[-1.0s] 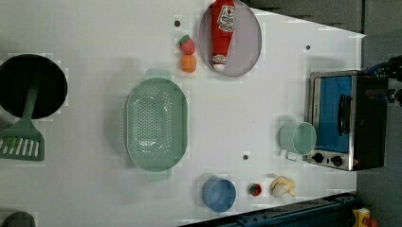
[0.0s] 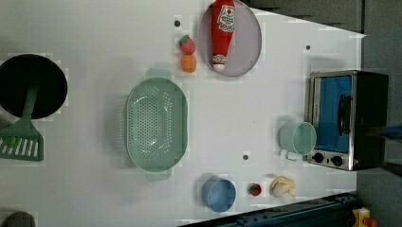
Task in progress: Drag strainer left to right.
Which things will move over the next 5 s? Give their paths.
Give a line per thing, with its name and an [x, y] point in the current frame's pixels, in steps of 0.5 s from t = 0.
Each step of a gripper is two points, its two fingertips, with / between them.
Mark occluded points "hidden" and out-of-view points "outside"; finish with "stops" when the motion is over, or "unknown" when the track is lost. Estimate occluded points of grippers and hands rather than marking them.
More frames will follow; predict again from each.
green oval strainer: [156, 125] [156, 125] [156, 125] [157, 125] [160, 126] [164, 124] [169, 121] [186, 122] [204, 118] [221, 117] [235, 118]
black robot gripper: [364, 134]/[377, 164] [213, 139]/[235, 170] [178, 130]/[193, 164] [164, 109]/[172, 141] [168, 110]/[174, 141] [172, 108]/[177, 137] [177, 104]/[180, 132] [195, 106]/[197, 135] [215, 98]/[217, 126] [229, 97]/[231, 125] [243, 100]/[245, 126]

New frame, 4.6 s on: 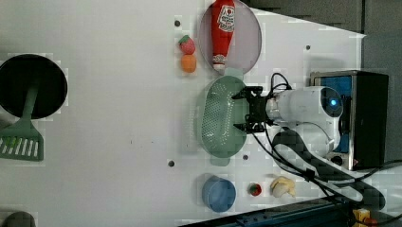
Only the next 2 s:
green oval strainer: [223, 117] [237, 118] [251, 120] [265, 122] [273, 124]
black robot gripper: [231, 97]/[233, 125] [244, 100]/[246, 126] [258, 103]/[259, 128] [271, 105]/[273, 129] [276, 107]/[279, 131]

